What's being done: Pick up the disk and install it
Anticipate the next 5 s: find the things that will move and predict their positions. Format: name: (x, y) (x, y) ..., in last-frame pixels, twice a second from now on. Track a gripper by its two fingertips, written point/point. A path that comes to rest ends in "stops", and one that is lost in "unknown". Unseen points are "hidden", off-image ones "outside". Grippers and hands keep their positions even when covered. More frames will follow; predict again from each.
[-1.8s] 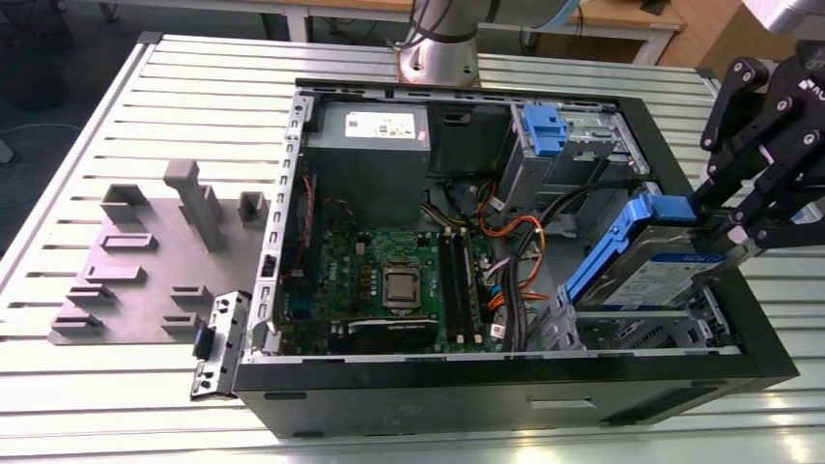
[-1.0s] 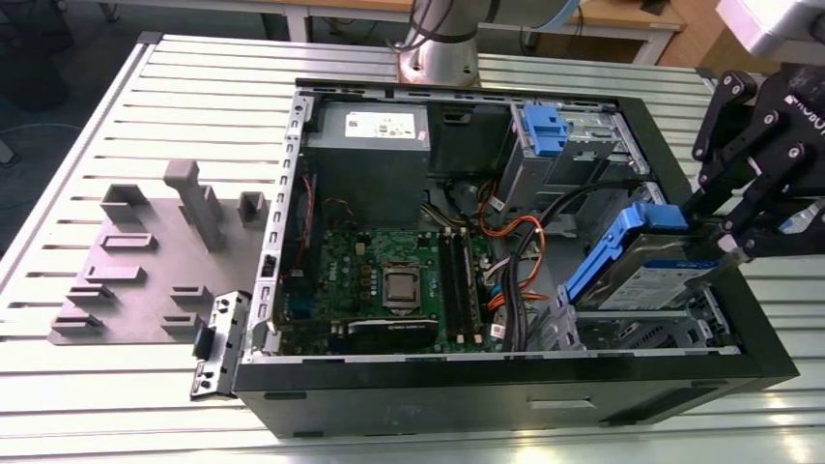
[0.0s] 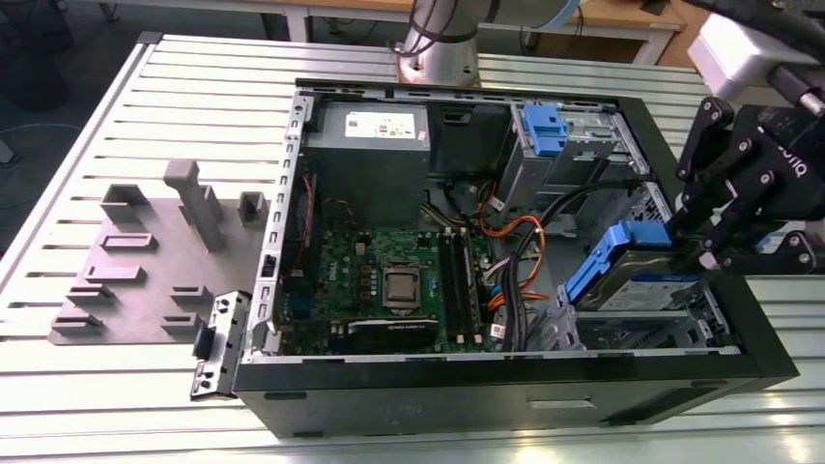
hard disk in blue caddy: (632, 276) (628, 281) (624, 285) (622, 289) (619, 292) (617, 296) (612, 305) (608, 313) stops
gripper: (674, 234)/(686, 262) (668, 241)/(680, 269) (662, 248)/(673, 276) (656, 255)/(667, 282) (651, 261)/(662, 288) (649, 264)/(659, 291) stops

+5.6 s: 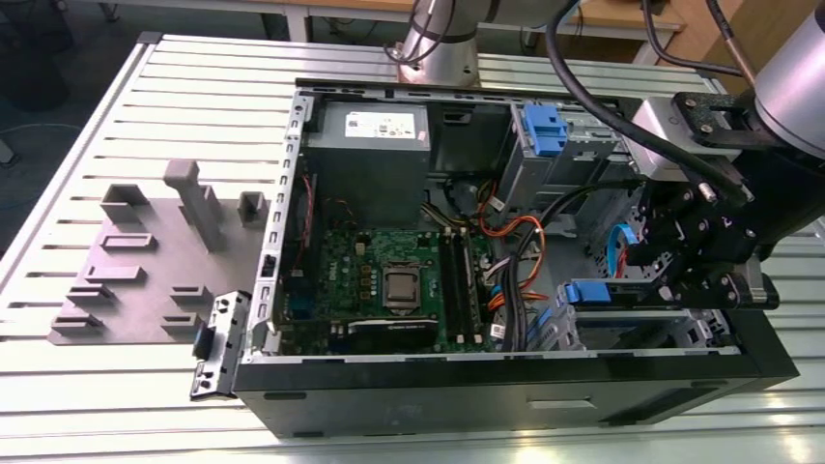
gripper: (642, 263)/(655, 296) (642, 263)/(655, 296) (642, 263)/(655, 296) (647, 257)/(660, 291) (650, 253)/(664, 287) (646, 244)/(659, 277) (642, 238)/(655, 270) (641, 240)/(654, 272) (638, 244)/(650, 276) stops

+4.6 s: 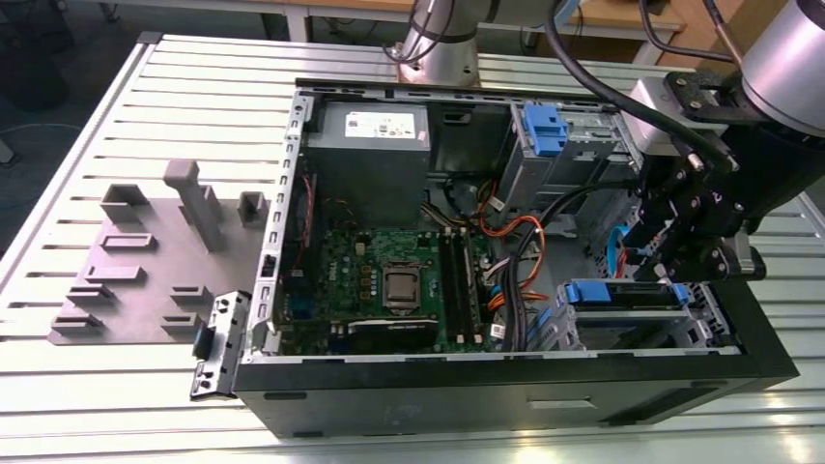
gripper: (638, 245)/(650, 276) (639, 249)/(648, 272) (642, 257)/(644, 264) (641, 258)/(643, 264) (638, 261)/(641, 267) (639, 262)/(641, 268) (641, 267)/(643, 273) (643, 272)/(645, 278) stops

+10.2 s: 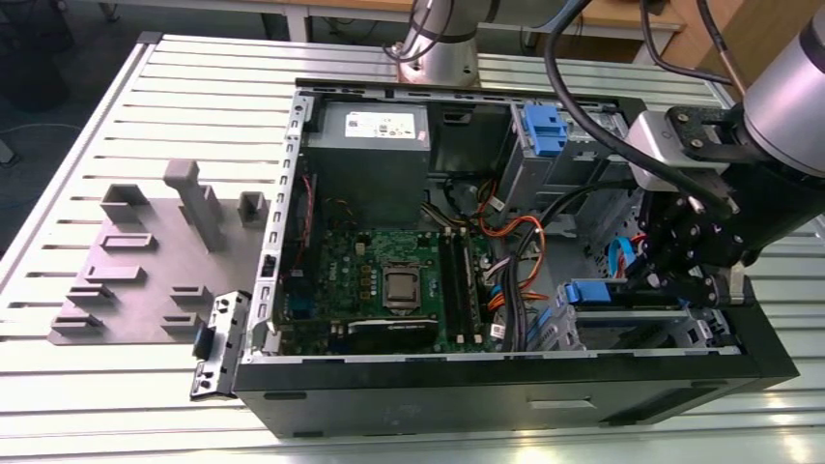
gripper: (642, 277)/(644, 283) (642, 277)/(645, 283) (642, 277)/(644, 283) (640, 279)/(642, 285) (639, 280)/(641, 286) (639, 280)/(641, 286) (639, 279)/(641, 286) (639, 275)/(644, 289) (645, 268)/(650, 282) (650, 262)/(656, 276) (652, 262)/(657, 276)

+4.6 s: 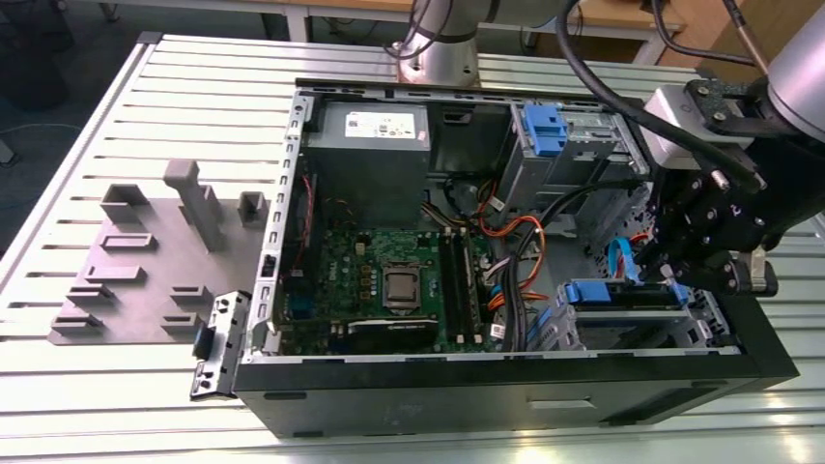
gripper: (651, 262)/(656, 276) (653, 262)/(658, 276) (653, 262)/(659, 276) (655, 261)/(660, 275) (655, 260)/(661, 274) (655, 260)/(661, 273) (653, 255)/(658, 269) (648, 247)/(653, 261) (644, 239)/(649, 252) (640, 234)/(645, 247) (641, 231)/(646, 244)

